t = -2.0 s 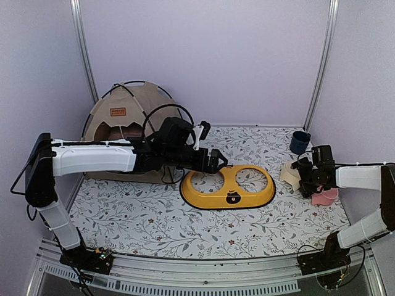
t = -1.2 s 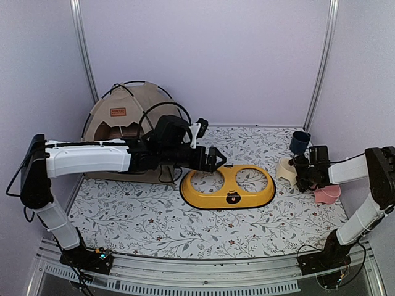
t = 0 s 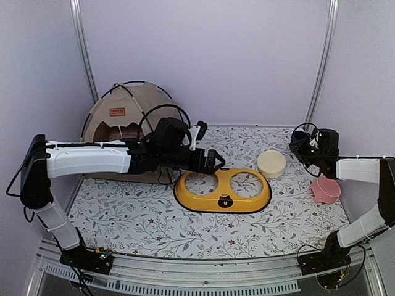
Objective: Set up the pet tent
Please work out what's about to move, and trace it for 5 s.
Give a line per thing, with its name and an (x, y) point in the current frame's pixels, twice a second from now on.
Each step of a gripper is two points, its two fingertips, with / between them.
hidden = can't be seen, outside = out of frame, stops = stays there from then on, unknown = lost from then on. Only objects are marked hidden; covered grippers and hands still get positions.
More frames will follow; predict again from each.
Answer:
cream pet bowl: (271, 164) (271, 164) (271, 164) (270, 163) (269, 161) (268, 147) (258, 153) (254, 162) (250, 175) (248, 184) (250, 185)
robot's left gripper: (203, 160)/(224, 162) (197, 165)/(218, 167) (197, 166)/(218, 168) (196, 165)/(216, 167) (195, 165)/(216, 166) (194, 165)/(215, 166) (181, 177)/(201, 179) (175, 175)/(195, 177) (171, 181)/(190, 183) (171, 187)/(189, 190) (172, 187)/(190, 190)
robot's right gripper: (290, 144)/(292, 148) (281, 148)/(290, 161) (276, 165)/(283, 180) (275, 161)/(279, 173) (275, 162)/(277, 169) (278, 146)/(281, 151) (264, 151)/(271, 153) (256, 161)/(265, 159) (250, 174)/(258, 167) (238, 180)/(251, 168) (224, 184)/(238, 173)

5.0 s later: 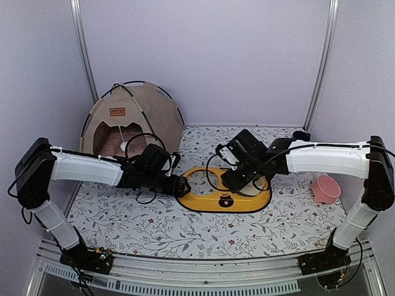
cream pet bowl: (250, 185) (249, 184) (248, 183) (248, 183) (248, 183) (251, 182) (258, 181) stops
yellow double bowl stand: (223, 190) (223, 190) (223, 190) (223, 190) (223, 190) (227, 190) (234, 189) stops
robot's left gripper: (172, 187)/(190, 190) (172, 187)/(190, 190) (172, 187)/(190, 190) (172, 187)/(190, 190) (174, 190)/(192, 192) (182, 191)/(199, 193) (192, 194)/(210, 196) (190, 189)/(208, 192) (185, 189)/(203, 192) stops
robot's right gripper: (224, 184)/(237, 174) (232, 184)/(241, 181) (230, 188)/(237, 186) (226, 192)/(237, 189) (228, 183)/(244, 180) (263, 165)/(283, 170) (303, 161)/(318, 176) (324, 168)/(334, 189) (326, 175)/(331, 197) (327, 176)/(331, 199) (328, 181)/(333, 204)

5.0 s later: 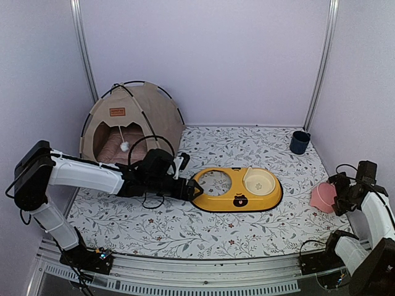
pink pet bowl: (325, 197) (325, 197) (323, 196) (321, 186) (319, 177) (319, 176) (319, 176) (320, 169) (319, 154) (296, 133) (260, 143)
robot's left gripper: (185, 188)/(202, 191) (184, 188)/(201, 191) (182, 187)/(199, 190) (181, 186)/(198, 188) (182, 184)/(199, 186) (182, 184)/(199, 186) (183, 182)/(200, 184) (183, 181)/(200, 183) (184, 177)/(202, 178) stops
robot's right gripper: (328, 181)/(333, 204) (330, 185)/(335, 209) (324, 191)/(324, 215) (321, 180)/(321, 201) (318, 173)/(320, 192) (323, 172)/(318, 191) (324, 174)/(317, 188) (320, 179)/(316, 187) (322, 161)/(321, 169) (303, 137)/(308, 142) (264, 147)/(272, 147)

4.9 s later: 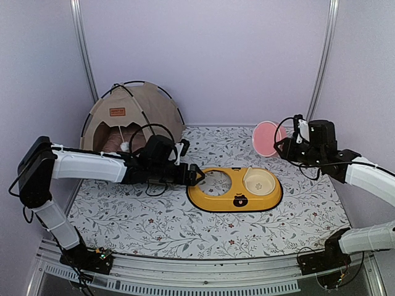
pink pet bowl: (269, 139) (234, 152) (223, 163) (219, 166) (213, 170) (210, 180) (213, 183) stops
robot's left gripper: (186, 175)/(204, 176) (183, 172)/(201, 173) (181, 172)/(199, 173) (182, 176)/(199, 177) (183, 177)/(200, 178) (181, 180)/(198, 181) (182, 181)/(197, 182) (193, 177)/(204, 179) (196, 185)/(206, 186) (193, 184)/(203, 185) (191, 174)/(206, 175)
robot's right gripper: (275, 145)/(283, 147) (238, 156)/(247, 153) (230, 167)/(239, 161) (227, 169)/(235, 162) (220, 178)/(230, 169) (217, 191)/(231, 177) (211, 191)/(229, 177) (217, 176)/(229, 173) (212, 187)/(219, 186) (214, 206)/(222, 204) (215, 185)/(229, 182)

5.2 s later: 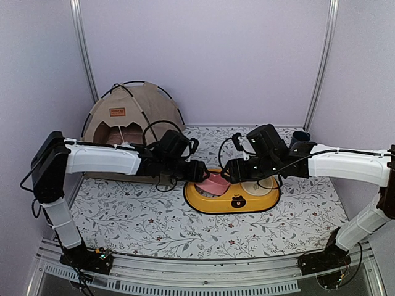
cream pet bowl: (257, 182) (257, 182) (257, 182) (255, 181) (254, 179) (249, 181) (245, 184) (243, 184) (234, 174) (223, 161) (214, 154)
pink pet bowl: (212, 183) (213, 183) (212, 183) (210, 184) (209, 185) (206, 194) (205, 203) (205, 204) (210, 197) (217, 188) (221, 183)
yellow double bowl stand: (232, 191) (232, 191) (232, 191) (231, 191) (228, 191) (225, 196) (222, 202) (221, 202) (220, 195) (219, 185) (218, 180)
robot's left gripper: (195, 175)/(209, 176) (197, 177)/(205, 178) (195, 178)/(205, 178) (193, 179)/(206, 180) (193, 181)/(207, 181) (189, 184)/(201, 183) (189, 189)/(202, 185) (179, 204)/(194, 202) (192, 202)/(205, 200) (194, 189)/(206, 186) (204, 194)/(219, 193)
robot's right gripper: (222, 174)/(236, 172) (226, 173)/(240, 171) (225, 177)/(239, 178) (220, 184)/(230, 186) (223, 184)/(226, 185) (222, 184)/(224, 185) (213, 178)/(213, 178) (218, 191)/(224, 191) (242, 217)/(252, 217) (237, 193)/(247, 198) (236, 155)/(248, 158)

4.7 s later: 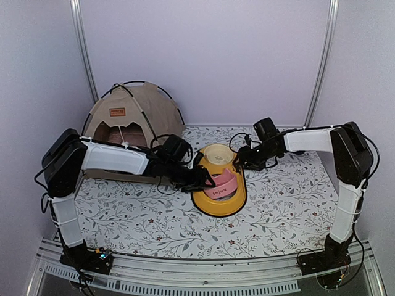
cream pet bowl: (218, 154) (211, 154) (209, 154) stops
pink pet bowl: (220, 184) (221, 183) (222, 183) (222, 183) (225, 184) (229, 179) (225, 173) (224, 182) (224, 186) stops
robot's left gripper: (202, 190)/(215, 186) (207, 183)/(222, 185) (226, 182)/(236, 186) (232, 185)/(236, 187) (234, 185)/(235, 186) (239, 179)/(239, 179) (235, 175)/(236, 175) (235, 191)/(236, 192) (232, 185)/(239, 192) (236, 189)/(243, 195) (232, 199)/(242, 207)
robot's right gripper: (233, 164)/(244, 168) (242, 154)/(256, 157) (255, 140)/(270, 145) (266, 128)/(284, 136) (267, 127)/(285, 135) (266, 128)/(284, 135) (265, 129)/(283, 136) (265, 129)/(283, 136) (265, 129)/(283, 137) (265, 132)/(283, 139) (264, 134)/(283, 141)

